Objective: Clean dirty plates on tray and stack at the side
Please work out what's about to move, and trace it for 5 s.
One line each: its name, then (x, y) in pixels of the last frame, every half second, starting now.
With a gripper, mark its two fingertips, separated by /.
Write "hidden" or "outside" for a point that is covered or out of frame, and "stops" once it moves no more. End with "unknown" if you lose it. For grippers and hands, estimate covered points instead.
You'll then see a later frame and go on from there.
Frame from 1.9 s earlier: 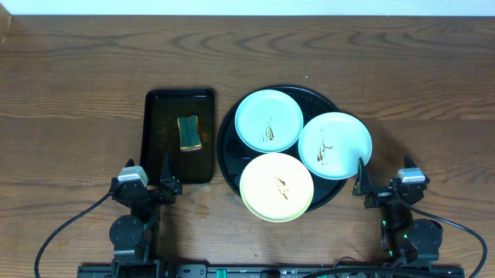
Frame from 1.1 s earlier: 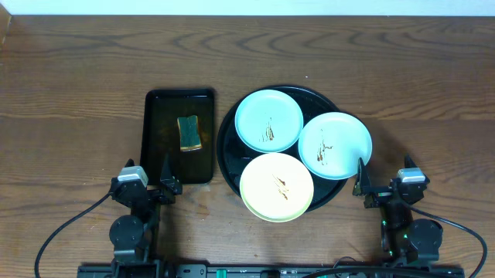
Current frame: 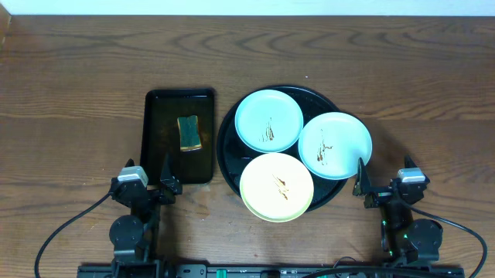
robot's left gripper: (133, 162)/(166, 156) (133, 162)/(166, 156) (133, 162)/(166, 156) (133, 162)/(166, 156) (133, 162)/(166, 156) (134, 163)/(166, 157) (132, 169)/(166, 161) (132, 162)/(167, 153) (137, 134)/(171, 124) (159, 120)/(186, 113) (176, 132)/(200, 129)
robot's right gripper: (360, 159)/(403, 157) (360, 159)/(403, 157) (360, 159)/(403, 157) (360, 159)/(403, 157) (360, 159)/(403, 156) (362, 159)/(405, 157) (366, 155)/(409, 156) (357, 148)/(397, 149) (351, 138)/(390, 140) (366, 135)/(406, 144) (366, 135)/(406, 144)

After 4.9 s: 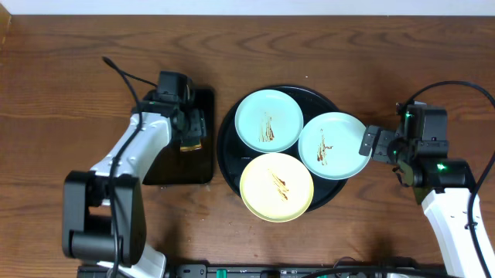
robot's left gripper: (175, 131)/(199, 128) (177, 133)/(198, 129) (179, 133)/(196, 129) (182, 133)/(199, 130) (183, 137)/(201, 134) (188, 135)/(197, 133) (191, 136)/(193, 136) (185, 135)/(186, 135) (186, 135)/(187, 135) (187, 135)/(189, 135) (187, 131)/(188, 131)
robot's right gripper: (366, 135)/(406, 144) (365, 135)/(405, 144) (365, 135)/(404, 144) (365, 135)/(404, 144) (364, 135)/(404, 144) (364, 136)/(404, 145) (364, 137)/(404, 146) (369, 136)/(406, 145) (365, 145)/(379, 149) (363, 149)/(368, 150) (366, 149)/(366, 149)

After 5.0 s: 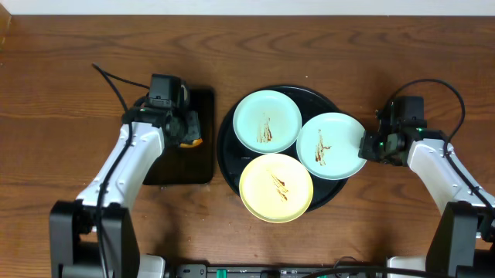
green and orange sponge: (189, 131) (174, 93) (166, 88) (183, 121) (214, 119) (280, 117) (320, 138) (327, 149) (319, 142) (314, 137) (312, 139)
robot's left gripper: (187, 131)/(188, 131) (174, 100)/(175, 100) (165, 98)/(166, 97) (182, 133)/(183, 133) (211, 119)/(213, 118) (279, 114)/(280, 114) (326, 136)/(327, 136) (329, 154)/(330, 154) (311, 138)/(312, 138) (321, 128)/(322, 129) (313, 143)/(315, 143)

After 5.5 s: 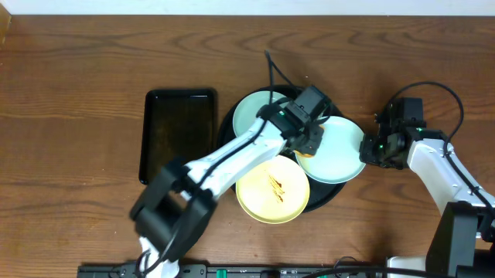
green and orange sponge: (309, 141) (269, 118) (267, 120) (265, 121) (261, 119) stops
light blue plate: (331, 150) (331, 150) (331, 149) (357, 124) (350, 119) (356, 103) (353, 106) (383, 117) (412, 129) (410, 130) (408, 131)
robot's left gripper: (304, 139)/(305, 139) (267, 114)/(268, 115) (262, 117)/(264, 117) (261, 118)/(263, 119) (257, 116)/(259, 116) stops
robot's right gripper: (363, 154)/(368, 155) (363, 153)/(368, 154) (366, 152)/(366, 152) (395, 126)/(395, 126) (382, 114)/(382, 114) (384, 107)/(384, 107) (386, 109)/(386, 109) (441, 119)/(441, 119) (447, 146)/(447, 146) (412, 118)/(425, 126) (318, 116)/(332, 116)

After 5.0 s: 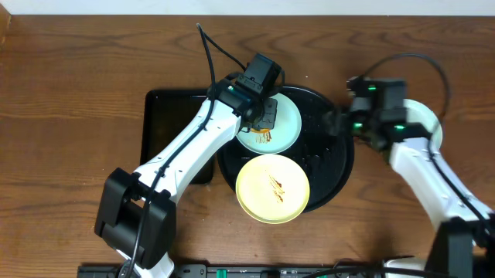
green and orange sponge: (261, 118) (262, 117) (271, 132) (280, 137) (272, 136) (261, 130) (249, 121) (237, 120) stops
light blue plate: (267, 123) (267, 123) (268, 130) (269, 132) (269, 131) (269, 131) (273, 131) (289, 125) (317, 120) (332, 122) (335, 115)
yellow plate: (272, 189) (272, 189) (278, 197) stops
robot's left gripper: (257, 115)/(259, 116) (258, 114)/(260, 115) (270, 131)/(271, 131) (281, 136)/(282, 136) (272, 145)/(274, 145) (248, 127)/(249, 127) (245, 114)/(247, 114) (229, 117)/(232, 117) stops
robot's right gripper: (318, 116)/(332, 116) (296, 131)/(304, 132) (300, 131)/(300, 131) (300, 131)/(300, 131) (300, 131)/(300, 131) (301, 133)/(301, 133) (304, 131)/(304, 131) (323, 116)/(323, 116) (356, 106)/(356, 106) (373, 103)/(373, 103) (356, 99)/(356, 99)

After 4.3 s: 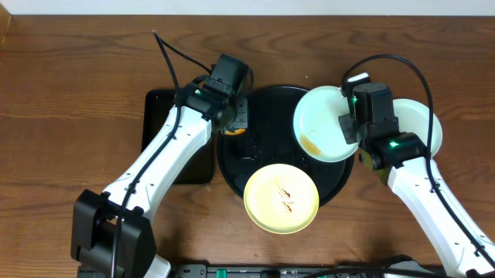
green and orange sponge: (235, 120) (235, 120) (235, 120) (235, 120) (235, 120) (234, 123) (235, 128) (238, 134) (239, 136) (240, 136) (251, 139)
light blue plate: (330, 124) (334, 118) (337, 111) (358, 107) (404, 113) (414, 125) (409, 130) stops
yellow plate: (281, 198) (281, 198) (281, 198) (281, 198) (281, 198) (281, 198) (281, 198) (281, 198) (281, 193) (282, 181) (286, 159)
robot's left gripper: (229, 117)/(232, 117) (229, 117)/(232, 117) (229, 117)/(232, 117) (229, 117)/(232, 117) (229, 117)/(232, 117) (229, 117)/(231, 117) (231, 129)/(234, 129) (236, 133)/(239, 133) (236, 133)/(239, 133) (236, 133)/(239, 133) (250, 133)/(253, 133)
robot's right gripper: (362, 109)/(362, 109) (356, 103)/(356, 103) (369, 95)/(369, 95) (385, 101)/(385, 101) (455, 124)/(455, 124) (443, 120)/(452, 125) (349, 158)/(360, 163) (313, 191)/(327, 193) (316, 198)/(321, 199) (313, 176)/(313, 176) (321, 157)/(321, 157)

